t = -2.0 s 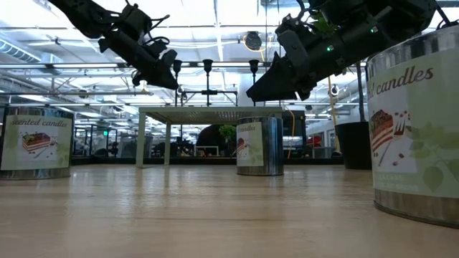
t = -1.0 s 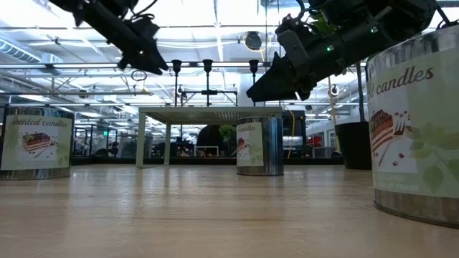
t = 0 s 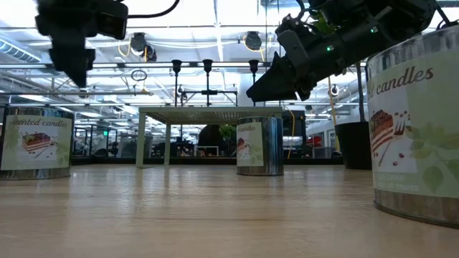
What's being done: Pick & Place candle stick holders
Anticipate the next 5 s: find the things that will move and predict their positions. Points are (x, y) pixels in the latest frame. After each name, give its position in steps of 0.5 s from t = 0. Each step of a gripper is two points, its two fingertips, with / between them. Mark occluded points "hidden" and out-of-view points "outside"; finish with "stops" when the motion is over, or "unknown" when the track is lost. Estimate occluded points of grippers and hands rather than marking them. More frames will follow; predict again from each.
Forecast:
silver candle tin with green label: (37, 143) (37, 143) (43, 143) (71, 123) (115, 94) (140, 91) (164, 89) (166, 76) (165, 86) (166, 88) (169, 89)
robot's left gripper: (85, 89)/(83, 75) (45, 113)/(32, 108) (38, 125)/(24, 124) (48, 118)/(47, 118) (126, 39)/(126, 39) (160, 66)/(160, 66) (164, 80)/(164, 80) (167, 57)/(167, 57) (167, 80)/(167, 80) (168, 77)/(168, 77) (177, 75)/(177, 74)

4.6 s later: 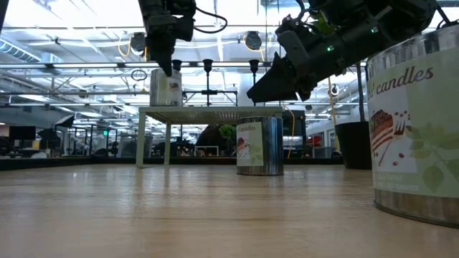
silver candle tin with green label: (260, 146) (260, 146) (260, 146) (260, 146) (260, 146) (260, 146) (260, 146) (261, 146) (264, 146) (267, 146) (255, 115)
robot's left gripper: (170, 77)/(170, 77) (177, 75)/(177, 73) (178, 60)/(178, 59) (159, 15)/(159, 15) (142, 59)/(142, 59) (133, 92)/(133, 92) (138, 94)/(135, 92) (138, 94)/(135, 92) (138, 93)/(136, 92) stops
robot's right gripper: (247, 92)/(252, 96) (248, 93)/(253, 98) (253, 104)/(258, 107) (252, 102)/(257, 105) (253, 102)/(258, 106) (243, 86)/(246, 91) (237, 42)/(238, 59) (256, 101)/(259, 106) (249, 118)/(254, 122) (258, 126)/(258, 128) (282, 134)/(282, 134)

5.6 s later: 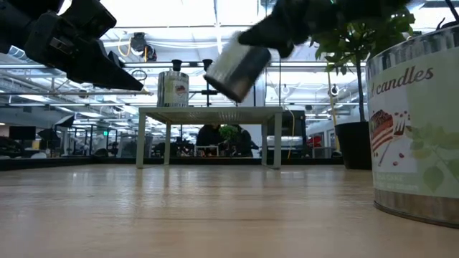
silver candle tin with green label: (237, 67) (215, 62) (218, 85) (222, 89) (223, 89) (223, 89) (223, 89) (219, 89) stops
robot's right gripper: (237, 35)/(237, 35) (205, 35)/(205, 35) (210, 69)/(210, 69) (212, 70)/(213, 71) (209, 55)/(212, 58) (230, 47)/(235, 51) (239, 84)/(245, 85) (232, 87)/(237, 88) (240, 66)/(244, 69) (307, 11)/(296, 31) outside

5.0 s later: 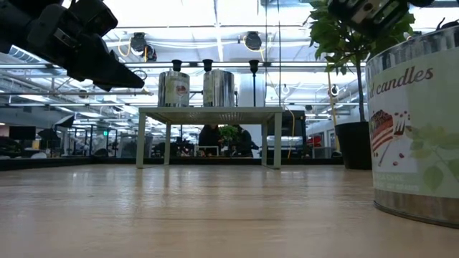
silver candle tin with green label: (423, 128) (423, 128) (428, 127) (410, 133) (268, 63) (242, 58) (252, 74) (258, 82) (259, 85) stops
robot's left gripper: (143, 83)/(140, 80) (143, 82)/(141, 80) (143, 82)/(141, 80) (144, 82)/(141, 80) (147, 72)/(144, 71) stops
robot's right gripper: outside outside/(455, 16) outside outside (244, 28)/(244, 28) (221, 1)/(221, 1) (246, 60)/(246, 60) (249, 67)/(249, 67) (253, 76)/(253, 76) (249, 75)/(251, 76) (240, 69)/(245, 71)

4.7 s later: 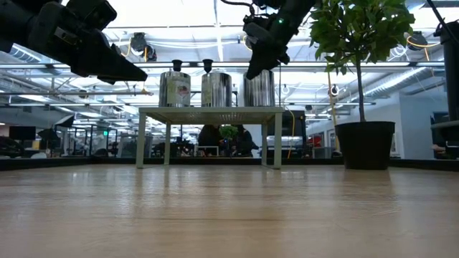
robot's left gripper: (146, 76)/(143, 74) (146, 76)/(143, 74) (146, 75)/(143, 73) (146, 75)/(144, 73) (146, 75)/(144, 73) (140, 36)/(138, 33) (115, 17)/(115, 17) (109, 22)/(109, 22) (112, 40)/(111, 39) (108, 45)/(108, 44) (109, 46)/(107, 44)
robot's right gripper: (249, 76)/(253, 77) (239, 67)/(243, 69) (254, 46)/(257, 50) (267, 89)/(272, 88) (264, 93)/(269, 92) (276, 33)/(277, 36) (329, 28)/(329, 29) (357, 37)/(357, 37) (369, 25)/(369, 25) (372, 30)/(372, 30) (369, 52)/(369, 52)

